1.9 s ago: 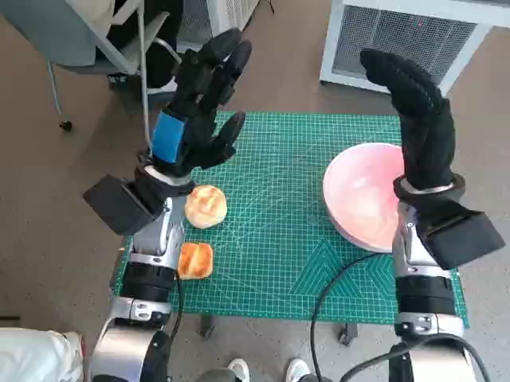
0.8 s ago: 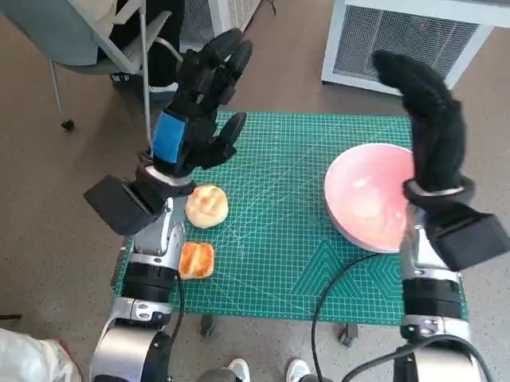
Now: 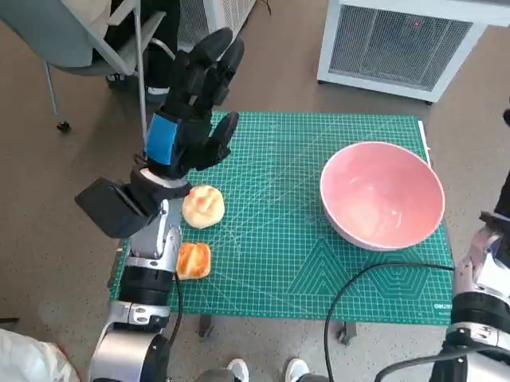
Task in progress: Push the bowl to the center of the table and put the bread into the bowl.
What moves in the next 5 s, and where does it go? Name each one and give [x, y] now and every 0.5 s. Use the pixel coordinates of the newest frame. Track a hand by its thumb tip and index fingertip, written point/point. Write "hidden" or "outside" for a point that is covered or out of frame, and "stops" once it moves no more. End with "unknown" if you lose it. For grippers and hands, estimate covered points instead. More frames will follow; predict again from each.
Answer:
pink bowl: [385, 197] [385, 197] [371, 196] [351, 194] [335, 193] [323, 191] [311, 190] [305, 189] stops
hand on the left: [235, 114]/[241, 41] [233, 113]/[238, 41] [227, 114]/[231, 42] [220, 116]/[223, 45] [212, 123]/[215, 52] [200, 137]/[205, 66] [189, 150]/[195, 79] [170, 174]/[187, 99] [169, 217]/[197, 153] [168, 266]/[206, 208] [171, 276]/[205, 217]
hand on the right: [508, 163]/[505, 115] [508, 165]/[486, 133] [490, 160]/[460, 139] [463, 153]/[430, 138] [445, 141]/[410, 130] [437, 124]/[401, 112] [430, 107]/[393, 95] [439, 84]/[383, 54] [433, 111]/[347, 49] [433, 113]/[348, 55] [435, 114]/[350, 54]

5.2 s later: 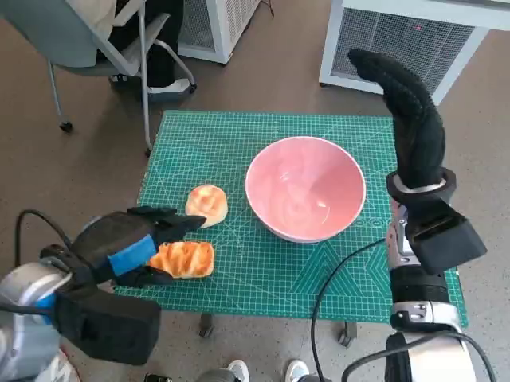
long ridged bread: [178, 260] [178, 260] [179, 262] [180, 263] [184, 251] [195, 219] [205, 187] [249, 158] [301, 144] [318, 154] [314, 170]
hand on the left: [171, 279]/[205, 220] [179, 284]/[209, 228] [184, 283]/[211, 235] [187, 282]/[212, 243] [193, 269]/[217, 234] [203, 240]/[226, 202] [212, 210]/[236, 169] [254, 181]/[279, 140] [304, 166]/[333, 128] [322, 171]/[352, 140] [311, 177]/[348, 141]
hand on the right: [436, 114]/[351, 53] [439, 115]/[356, 53] [443, 115]/[359, 52] [445, 114]/[362, 52] [448, 114]/[364, 52] [450, 114]/[367, 53] [451, 115]/[369, 53] [453, 115]/[372, 54] [460, 118]/[379, 55] [469, 123]/[386, 60] [472, 127]/[391, 62]

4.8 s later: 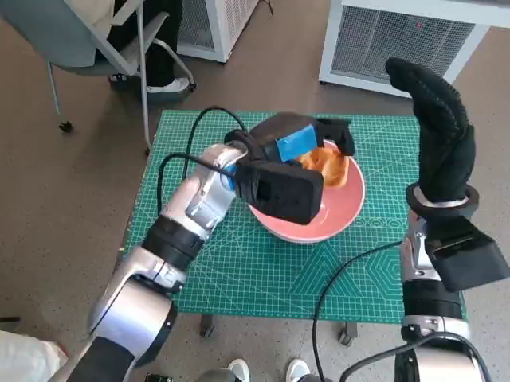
long ridged bread: [317, 166] [309, 177] [305, 199] stops
round bread bun: hidden [206, 206] [206, 206] [206, 206] [206, 206] [206, 206] [206, 206] [206, 206] [209, 201] [214, 184] [222, 145]
hand on the left: [317, 181]/[351, 152] [302, 172]/[343, 125] [267, 161]/[309, 102] [226, 162]/[259, 101] [212, 180]/[242, 124] [208, 196]/[237, 146] [205, 213]/[231, 170] [207, 225]/[230, 184] [211, 221]/[231, 183] [216, 204]/[235, 167] [222, 168]/[243, 128]
hand on the right: [471, 127]/[390, 63] [474, 126]/[393, 61] [475, 126]/[394, 60] [469, 123]/[388, 60] [466, 119]/[384, 57] [463, 117]/[381, 57] stops

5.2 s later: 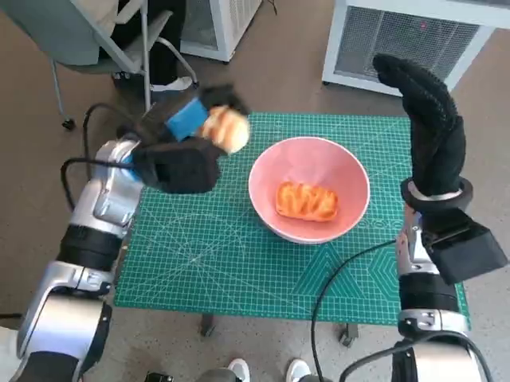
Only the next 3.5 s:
round bread bun: [225, 130] [265, 133] [296, 156] [305, 174] [312, 165] stops
hand on the left: [224, 154]/[247, 112] [261, 156]/[291, 117] [286, 174]/[327, 138] [293, 180]/[340, 133] [307, 155]/[343, 90] [300, 116]/[313, 26] [283, 101]/[281, 13] [277, 95]/[274, 10]
hand on the right: [460, 119]/[377, 59] [460, 119]/[376, 58] [462, 120]/[379, 58] [469, 125]/[386, 60] [474, 123]/[389, 57] [480, 111]/[392, 46] [487, 98]/[396, 32] [482, 94]/[391, 29]

